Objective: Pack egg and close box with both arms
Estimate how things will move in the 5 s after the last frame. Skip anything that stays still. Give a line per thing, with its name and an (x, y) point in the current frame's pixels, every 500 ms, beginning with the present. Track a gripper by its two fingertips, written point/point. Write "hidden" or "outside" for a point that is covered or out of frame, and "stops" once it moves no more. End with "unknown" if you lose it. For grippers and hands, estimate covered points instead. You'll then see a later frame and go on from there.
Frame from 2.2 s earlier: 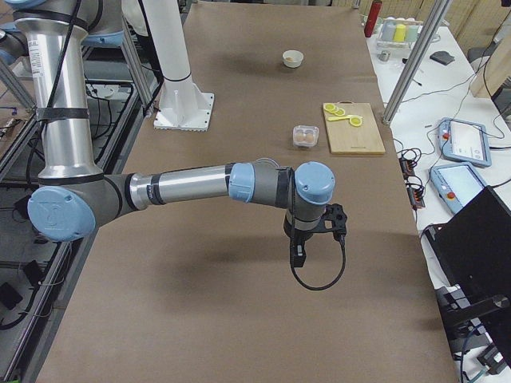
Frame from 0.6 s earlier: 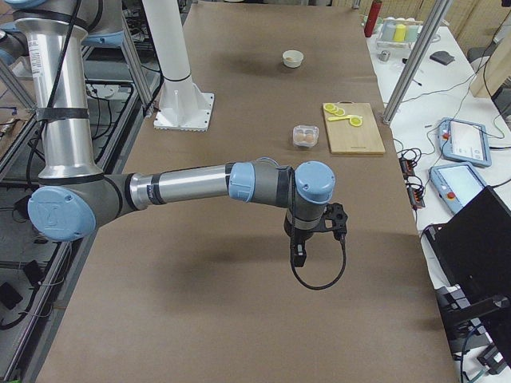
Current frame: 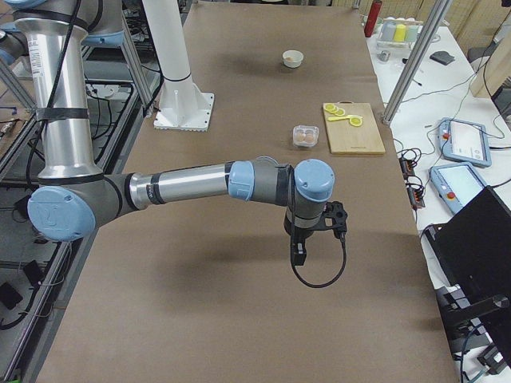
robot's left gripper: outside outside outside outside/(299, 2) (298, 13)/(298, 20) (298, 32)/(297, 40) (297, 42)/(295, 50) (296, 49)/(294, 55) (296, 54)/(294, 60) stops

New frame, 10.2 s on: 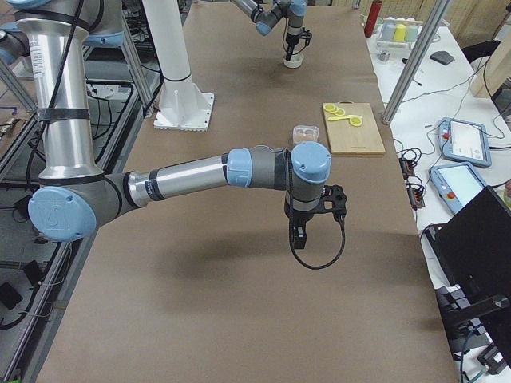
brown egg: (291, 59) (290, 58) (289, 56) (293, 53) (300, 51) (300, 62) (301, 79) (303, 96) (306, 111) (303, 119) (303, 124)
robot's left gripper: (289, 61)/(287, 67) (289, 61)/(287, 67) (290, 59)/(288, 65) (295, 50)/(294, 56) (305, 49)/(304, 55) (303, 63)/(304, 67) (302, 80)/(304, 83) (306, 101)/(308, 104) (309, 113)/(311, 116) (304, 121)/(306, 125) (304, 126)/(305, 130)

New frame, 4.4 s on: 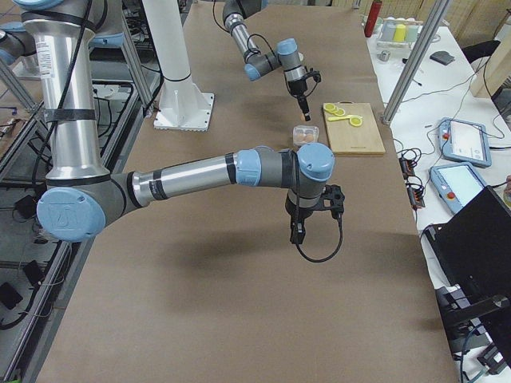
brown egg: (303, 117) (303, 122) (302, 128) (302, 130) (301, 131) (301, 131) hidden hidden hidden hidden hidden
robot's left gripper: (306, 119)/(308, 123) (303, 125)/(304, 129) (305, 127)/(307, 131) (310, 118)/(312, 124) (319, 97)/(322, 102) (317, 65)/(319, 71) (312, 38)/(313, 43) (314, 27)/(314, 32) stops
robot's right gripper: (292, 213)/(294, 240) (292, 212)/(294, 239) (292, 213)/(293, 239) (292, 211)/(294, 238) (292, 206)/(294, 233) (297, 193)/(300, 219) (302, 177)/(303, 196) (305, 163)/(305, 165) (303, 147)/(303, 147) (304, 146)/(304, 146) (306, 133)/(306, 133)

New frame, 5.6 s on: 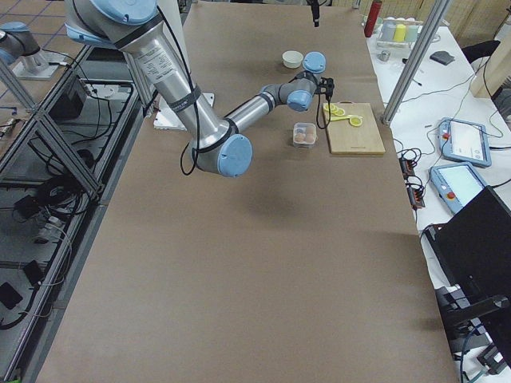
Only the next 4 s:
robot's left gripper: (315, 25)/(316, 30) (313, 23)/(315, 28) (313, 10)/(314, 17) outside/(307, 6) outside/(300, 1) outside/(294, 3) outside/(292, 2) outside outside
robot's right gripper: (303, 108)/(303, 108) (303, 89)/(302, 97) (313, 107)/(313, 124) (308, 161)/(315, 180) (297, 202)/(303, 226) (278, 225)/(283, 252) (282, 241)/(286, 269) (287, 238)/(291, 267) (288, 235)/(292, 264)

